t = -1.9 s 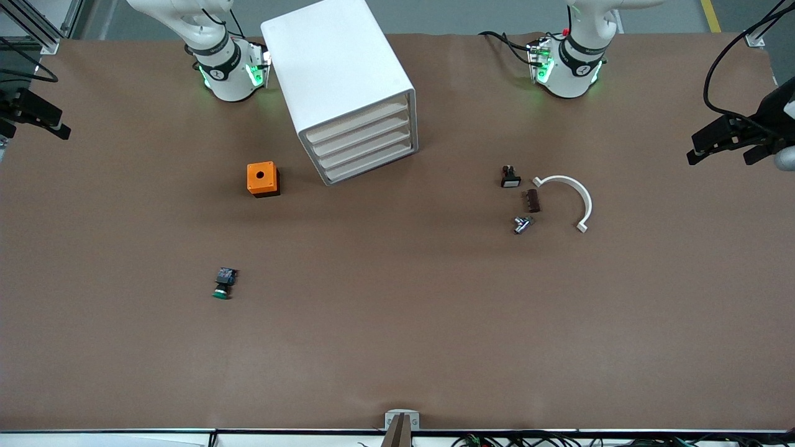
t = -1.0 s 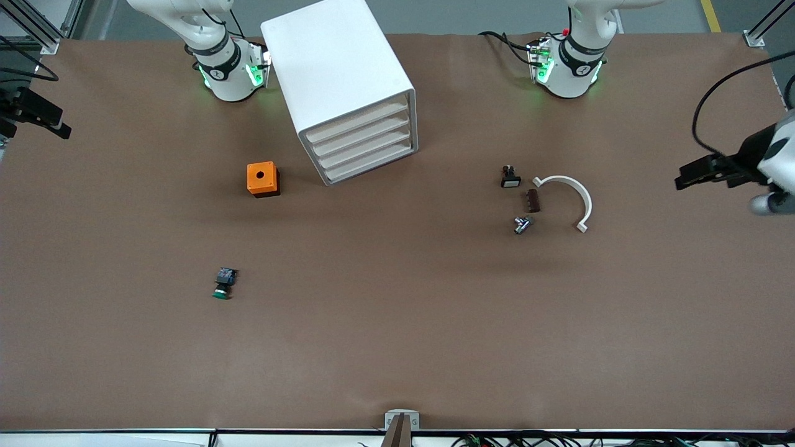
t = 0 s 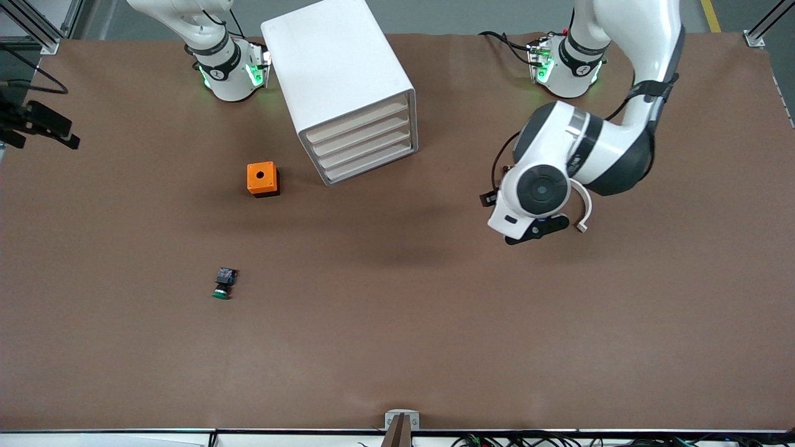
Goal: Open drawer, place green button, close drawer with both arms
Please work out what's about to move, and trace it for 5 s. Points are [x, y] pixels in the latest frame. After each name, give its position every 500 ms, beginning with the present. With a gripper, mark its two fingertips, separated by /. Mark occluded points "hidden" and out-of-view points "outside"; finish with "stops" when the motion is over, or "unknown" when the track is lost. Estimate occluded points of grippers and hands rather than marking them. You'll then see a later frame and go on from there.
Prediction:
robot's left gripper: [494, 195]/[531, 183] [436, 189]/[464, 166] [402, 182]/[415, 151] [390, 178]/[392, 149] [388, 172]/[388, 149] [389, 159]/[389, 145] [387, 146]/[387, 134] [386, 137]/[386, 127] [385, 128]/[385, 124] [387, 130]/[387, 128] [393, 142]/[393, 140]
robot's right gripper: [25, 144]/[76, 144] [59, 186]/[105, 187] [115, 218]/[156, 227] [165, 249]/[200, 259] [192, 271]/[224, 280] [196, 277]/[226, 286] [201, 273]/[231, 282] [206, 272]/[235, 281] [208, 272]/[236, 281] [222, 274]/[235, 278] [223, 273]/[235, 278]

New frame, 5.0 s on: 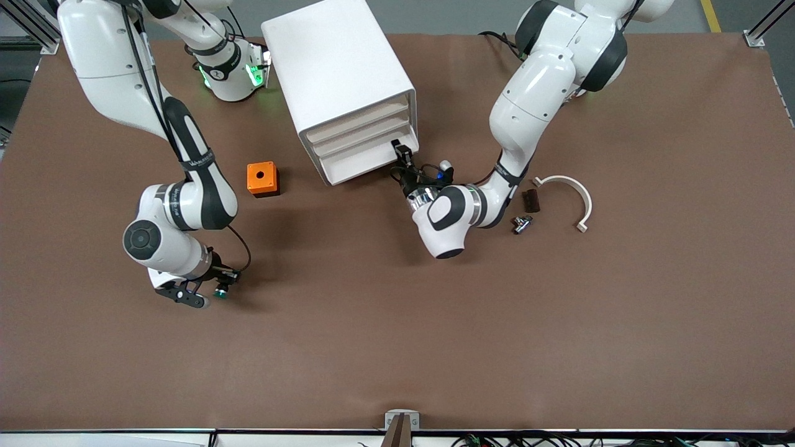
green push button: [225, 283] [233, 258] [299, 217] [330, 194] [361, 173] [369, 171] [373, 173] stops
white drawer: [356, 134] [365, 153] [369, 160] stops
robot's left gripper: [393, 142]/[393, 141] [401, 163]/[401, 162] [404, 172]/[404, 170] [400, 181]/[401, 169] [402, 199]/[408, 176] [396, 212]/[409, 184] [404, 229]/[423, 200] [405, 247]/[430, 225] [412, 267]/[440, 250] [405, 265]/[436, 252] [398, 261]/[429, 248]
robot's right gripper: [222, 273]/[235, 277] [236, 245]/[249, 252] [303, 202]/[315, 211] [349, 173]/[359, 183] [365, 161]/[375, 172] [377, 161]/[385, 171] [377, 160]/[389, 174] [355, 163]/[381, 186] [280, 180]/[315, 198] [171, 189]/[212, 198] [79, 182]/[123, 184]

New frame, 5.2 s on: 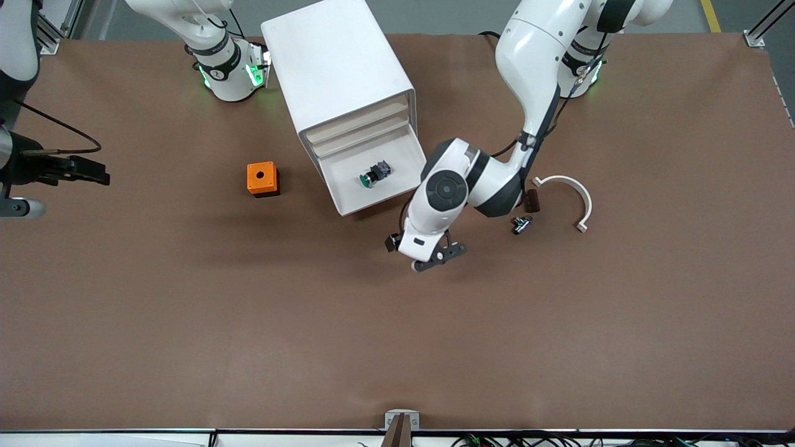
white drawer: [369, 160] [369, 160] [368, 159] [361, 143] [355, 132] stops
robot's left gripper: [395, 245]/[426, 232] [386, 223]/[416, 209] [374, 207]/[403, 194] [366, 188]/[395, 175] [359, 177]/[387, 163] [353, 169]/[379, 153] [352, 169]/[378, 153] [354, 190]/[380, 171] [387, 216]/[416, 195] [483, 198]/[521, 183] [560, 183]/[605, 178]
robot's right gripper: [58, 181]/[106, 180] [46, 179]/[94, 179] [44, 179]/[92, 179] [24, 176]/[76, 176] [22, 161]/[71, 162] [11, 150]/[61, 151] [26, 141]/[77, 140] [33, 129]/[82, 127] [35, 128]/[85, 126] [32, 128]/[82, 126] [17, 126]/[67, 125]

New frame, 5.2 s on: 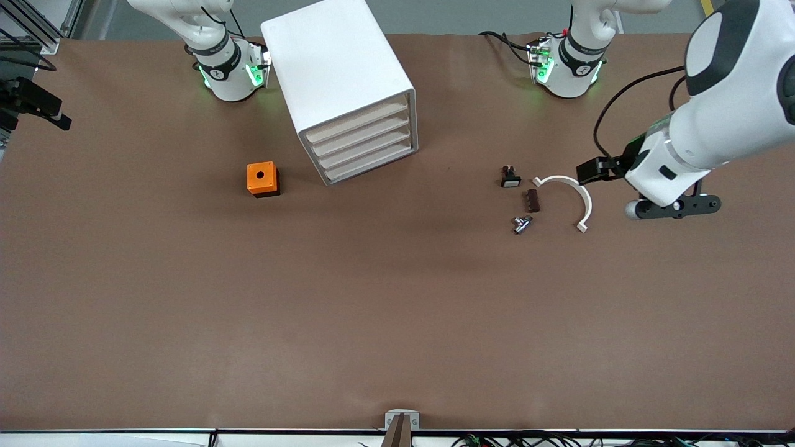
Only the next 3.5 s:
robot's left gripper: [580, 181]/[625, 177] [628, 170]/[673, 170] [618, 170]/[662, 172] [642, 182]/[688, 183] [689, 152]/[741, 152] stops
robot's right gripper: [18, 126]/[68, 126] [22, 126]/[72, 127] [27, 123]/[77, 124] [28, 125]/[78, 126] [29, 126]/[79, 127] [30, 127]/[80, 128] [37, 128]/[86, 128] [40, 127]/[89, 127]

